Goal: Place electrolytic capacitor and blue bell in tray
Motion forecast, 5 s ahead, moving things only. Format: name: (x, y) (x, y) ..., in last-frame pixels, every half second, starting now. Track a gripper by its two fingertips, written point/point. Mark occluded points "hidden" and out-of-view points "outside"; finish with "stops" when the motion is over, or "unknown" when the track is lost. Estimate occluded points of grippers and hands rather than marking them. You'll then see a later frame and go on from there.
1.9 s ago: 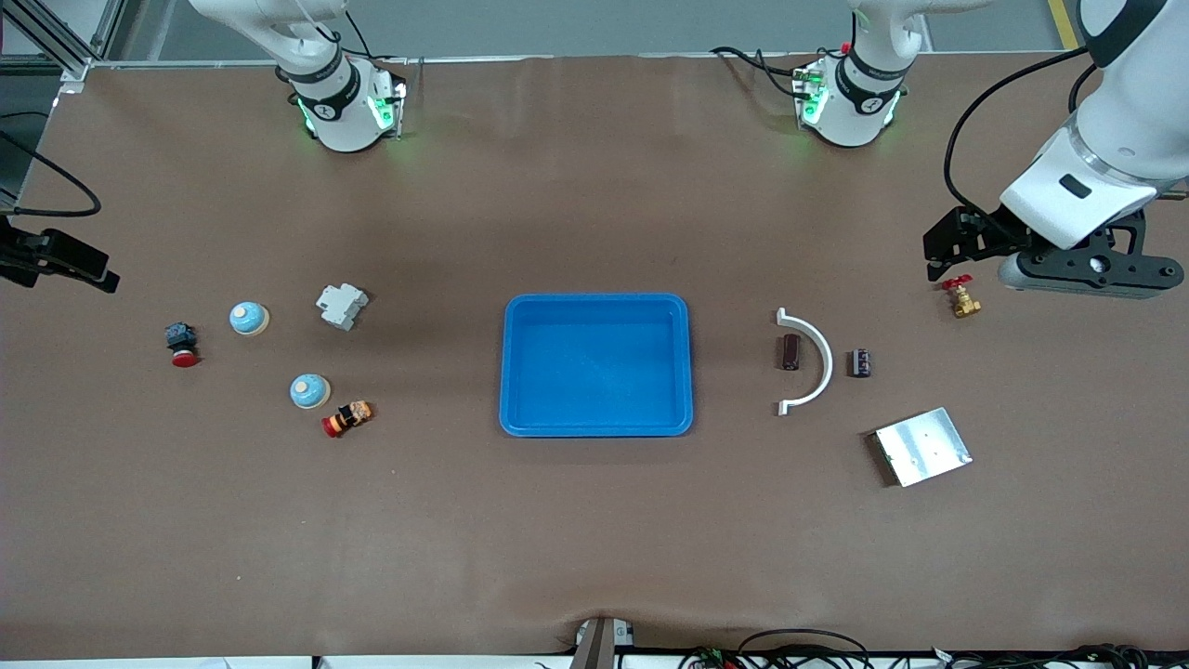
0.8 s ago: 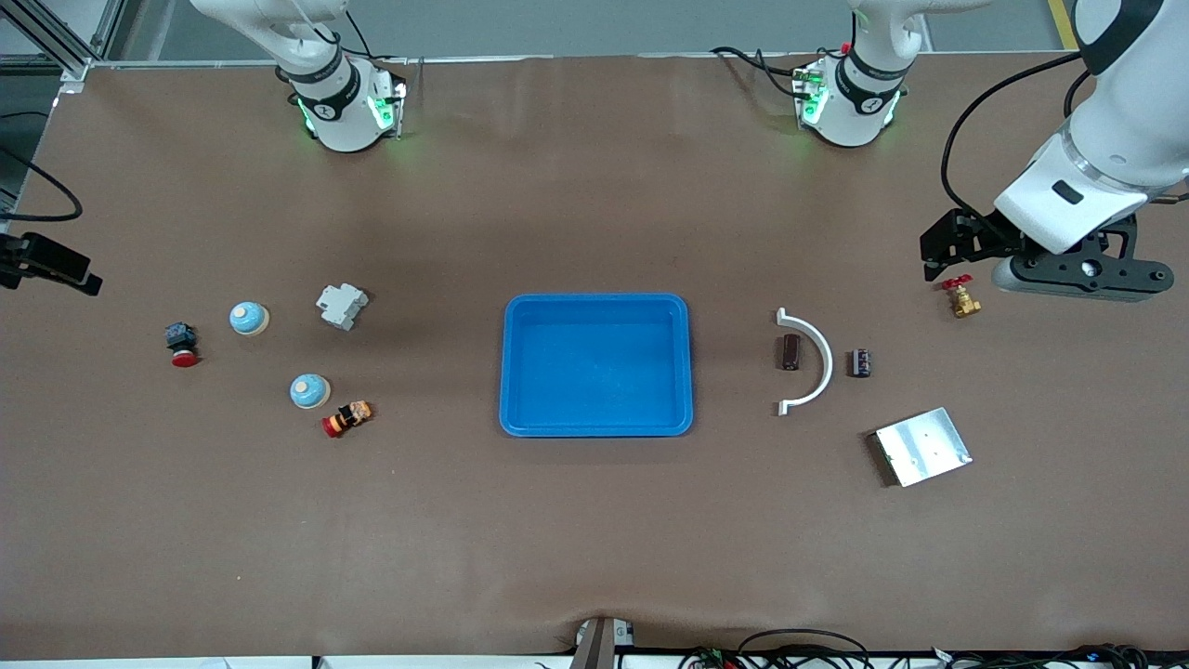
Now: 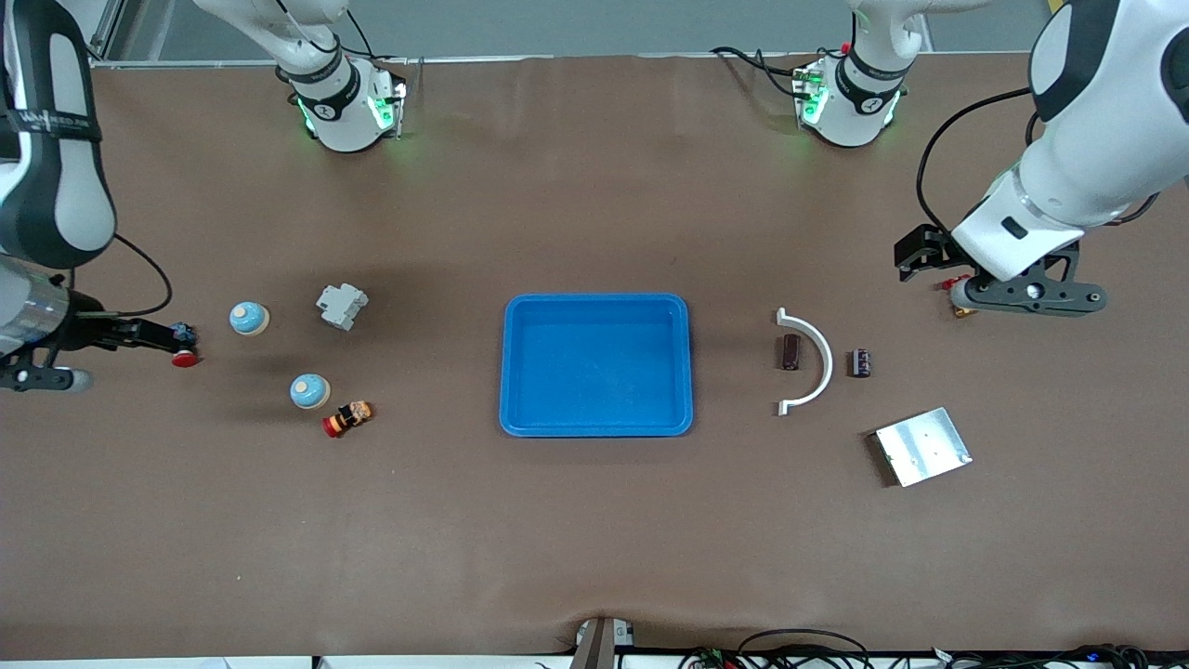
blue bell: (249, 318) (249, 318) (249, 318) (249, 318) (249, 318) (250, 318) (251, 318) (261, 322) (274, 329) (394, 324) (512, 320)
dark brown electrolytic capacitor: (790, 351) (790, 351) (790, 351) (790, 351) (790, 351) (790, 351) (790, 351) (790, 351) (790, 351) (783, 362) (773, 372)
robot's left gripper: (904, 276)/(977, 282) (856, 288)/(921, 292) (830, 300)/(888, 304) (809, 315)/(862, 318) (777, 329)/(825, 333) (769, 337)/(817, 343) (764, 343)/(810, 350) (767, 346)/(813, 353) (779, 353)/(803, 355) (789, 361)/(803, 356) (766, 376)/(774, 363)
robot's right gripper: (118, 345)/(174, 347) (170, 335)/(220, 338) (198, 327)/(244, 331) (213, 320)/(257, 324) (223, 318)/(266, 322) (228, 317)/(270, 321) (231, 316)/(271, 320) (242, 313)/(271, 315) (259, 327)/(289, 327) (381, 327)/(417, 331) (495, 321)/(528, 327)

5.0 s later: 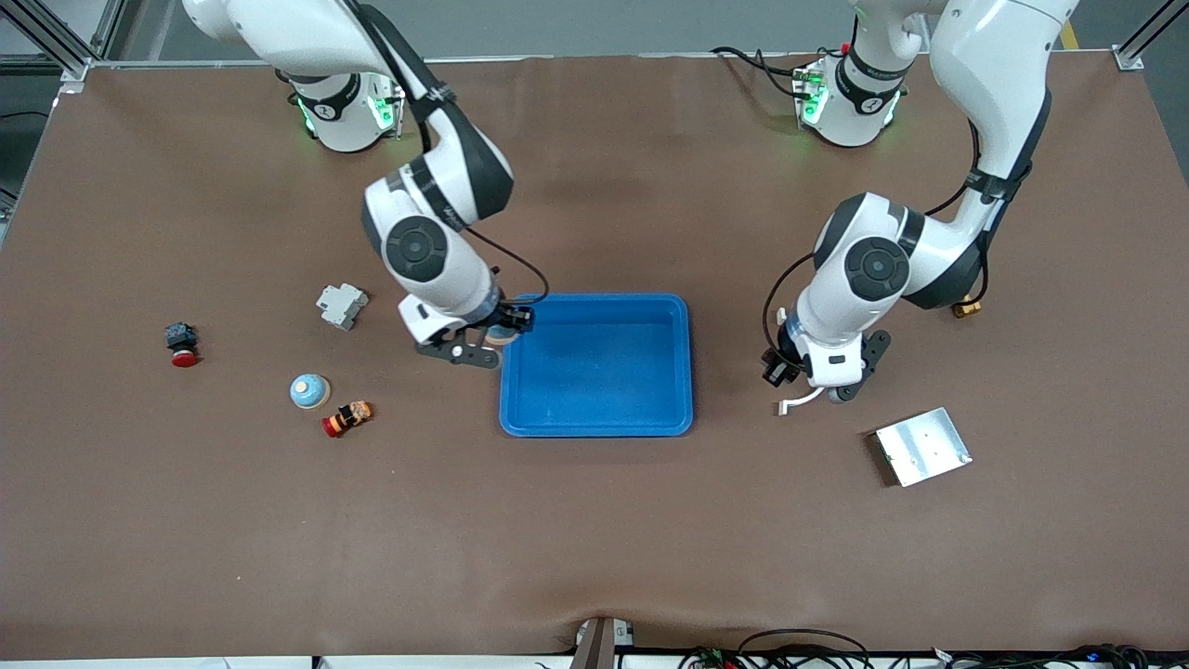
blue bell: (511, 320) (528, 325) (544, 330) (550, 338) stops
dark brown electrolytic capacitor: (777, 372) (733, 378) (689, 385) (660, 392) (649, 396) (643, 391) stops
robot's left gripper: (769, 375)/(778, 362) (705, 371)/(708, 355) (672, 375)/(672, 359) (660, 393)/(660, 377) (649, 398)/(648, 382) (640, 393)/(641, 378) (642, 400)/(642, 378) (648, 411)/(649, 364) (667, 397)/(694, 352) (685, 382)/(735, 355) (723, 378)/(782, 368)
robot's right gripper: (488, 320)/(522, 327) (526, 324)/(559, 331) (541, 322)/(572, 330) (536, 332)/(566, 341) (528, 335)/(564, 347) (518, 336)/(561, 352) (454, 341)/(499, 358) (332, 362)/(382, 379) (239, 391)/(291, 395) (252, 397)/(304, 396) (244, 404)/(295, 399)

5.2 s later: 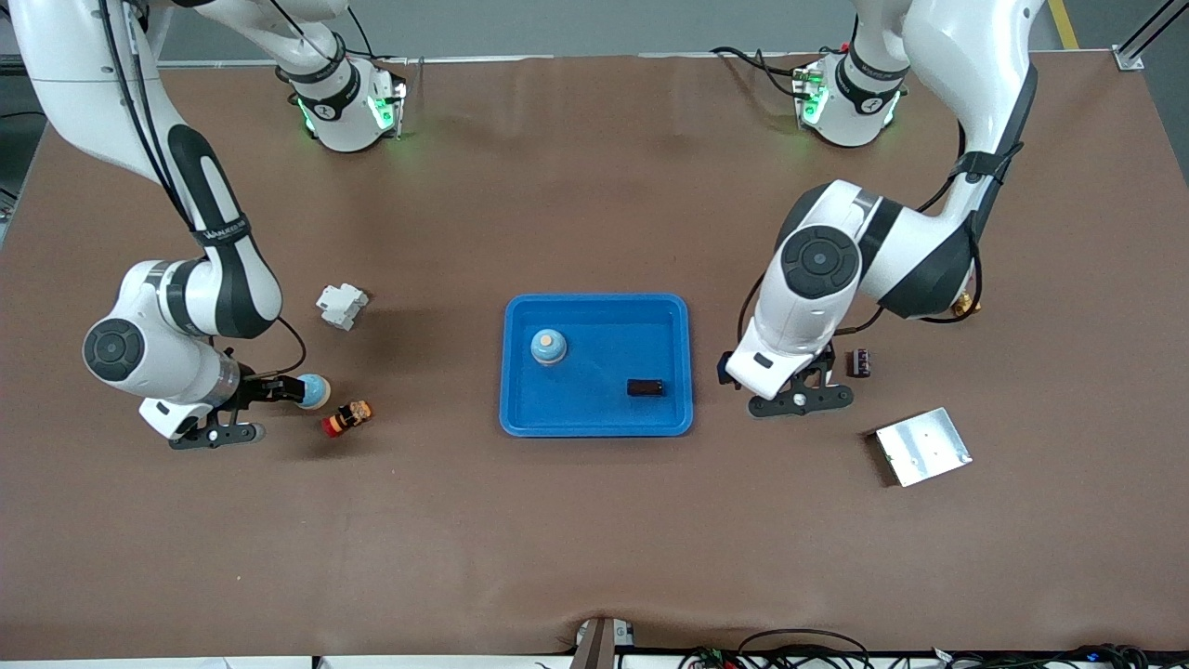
blue bell: (310, 390) (310, 390) (310, 390) (310, 390) (310, 390) (326, 388) (351, 385) (385, 382) (453, 380) (521, 378) (548, 377)
black electrolytic capacitor: (862, 362) (862, 362) hidden (862, 362) (862, 362) (862, 362) (862, 362) (861, 364) (859, 369) (856, 375) (830, 375)
robot's left gripper: (739, 385)/(798, 377) (784, 366)/(842, 367) (829, 358)/(884, 363) (839, 355)/(891, 358) (839, 359)/(889, 361) (847, 363)/(896, 367) (848, 363)/(896, 367) (855, 366)/(880, 368) (860, 371)/(877, 371) (860, 382)/(879, 382) (828, 387)/(846, 380)
robot's right gripper: (247, 404)/(297, 398) (257, 403)/(305, 397) (270, 402)/(318, 394) (281, 398)/(328, 391) (281, 399)/(328, 391) (293, 398)/(324, 392) (287, 395)/(319, 389) (377, 384)/(412, 382) (503, 365)/(536, 372) (523, 376)/(554, 386) (533, 373)/(564, 382)

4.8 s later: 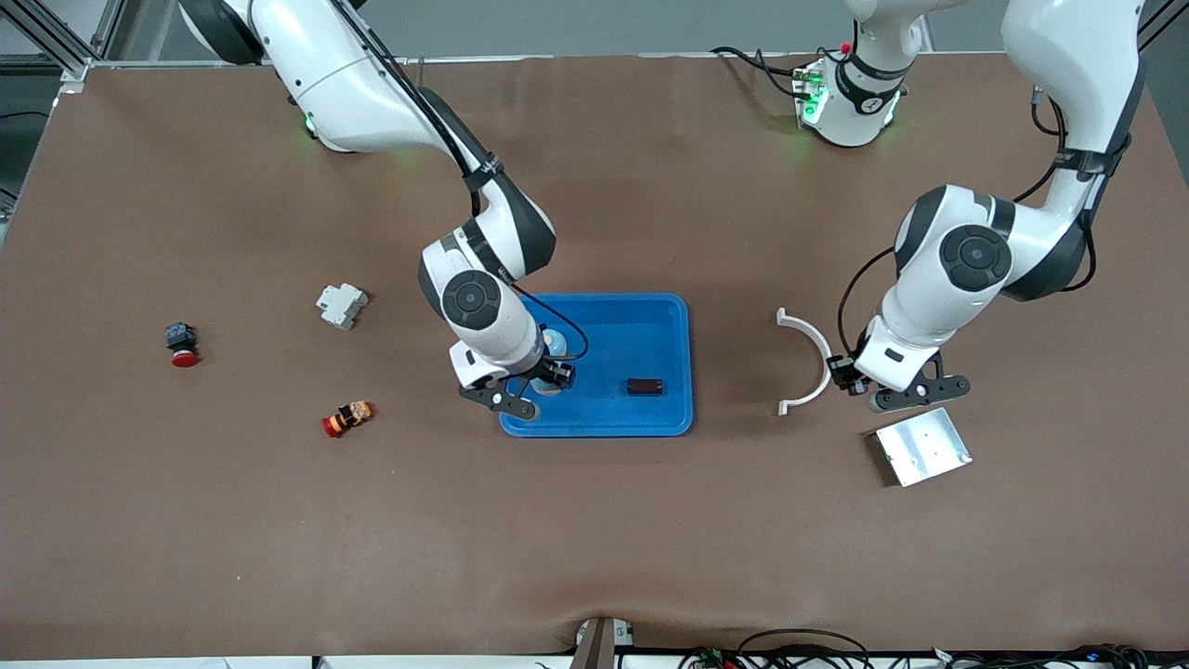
black electrolytic capacitor: (847, 379) (800, 369) (748, 363) (697, 341) (680, 342) (665, 341) (655, 341) stops
robot's left gripper: (843, 385)/(862, 382) (795, 379)/(809, 367) (740, 369)/(751, 353) (694, 344)/(700, 327) (677, 343)/(679, 326) (663, 346)/(664, 329) (654, 343)/(654, 327) stops
robot's right gripper: (531, 374)/(561, 384) (533, 372)/(563, 382) (526, 372)/(560, 384) (487, 381)/(532, 398) (332, 383)/(386, 393) (196, 345)/(252, 354) (94, 304)/(162, 311) (29, 280)/(102, 283) (39, 280)/(114, 285) stops

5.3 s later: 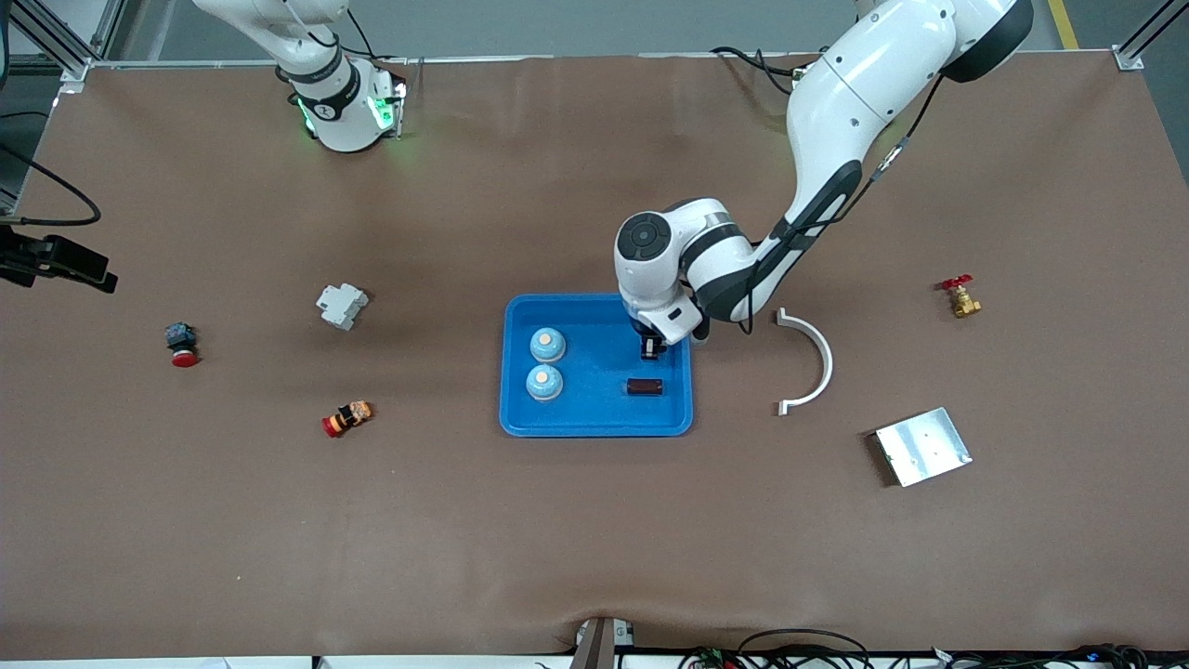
robot's left gripper: (652, 355)/(654, 331) (650, 371)/(653, 327) (639, 368)/(654, 325) (636, 363)/(674, 330) (678, 378)/(730, 357) (735, 399)/(793, 385) (785, 419)/(846, 406) (855, 428)/(921, 417) (886, 413)/(953, 407) (953, 365)/(1024, 364) (934, 312)/(1009, 315)
robot's right gripper: (37, 280)/(112, 285) (38, 280)/(113, 285) (50, 282)/(122, 286) (59, 282)/(129, 285) (61, 277)/(131, 280) stops

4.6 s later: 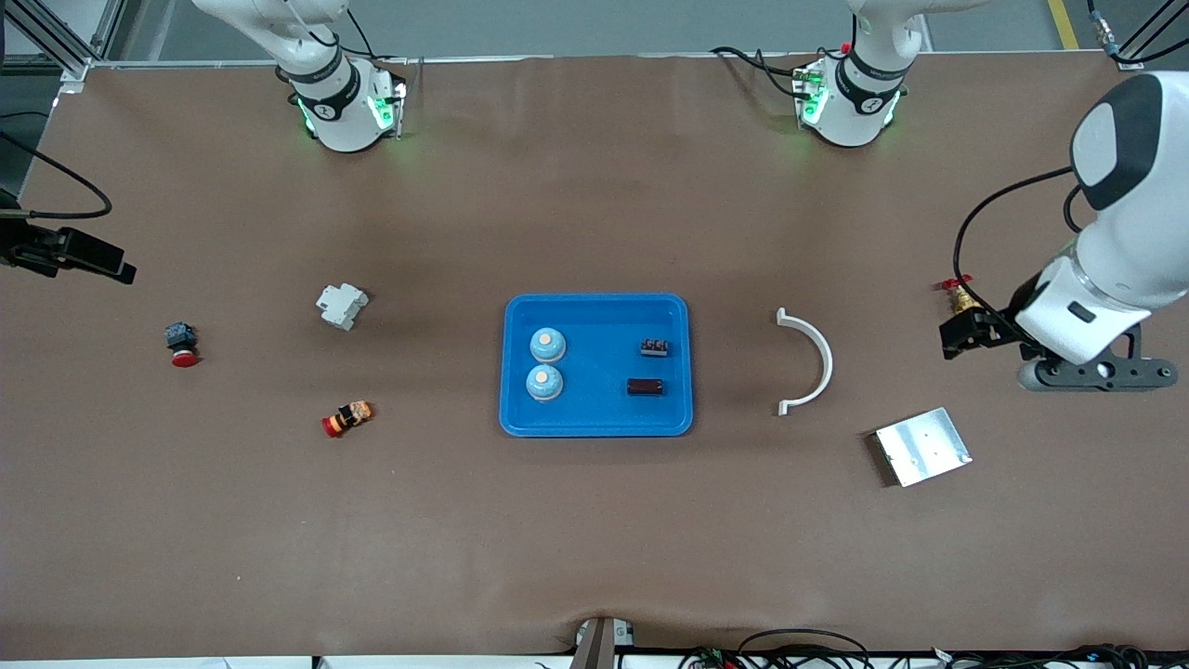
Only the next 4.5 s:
robot's left gripper: (948, 354)/(1020, 354) (935, 300)/(1011, 303) (959, 283)/(1035, 284) (958, 272)/(1037, 276) (960, 265)/(1040, 270) (952, 258)/(1031, 265) (951, 258)/(1030, 265) (949, 263)/(1028, 270) stops

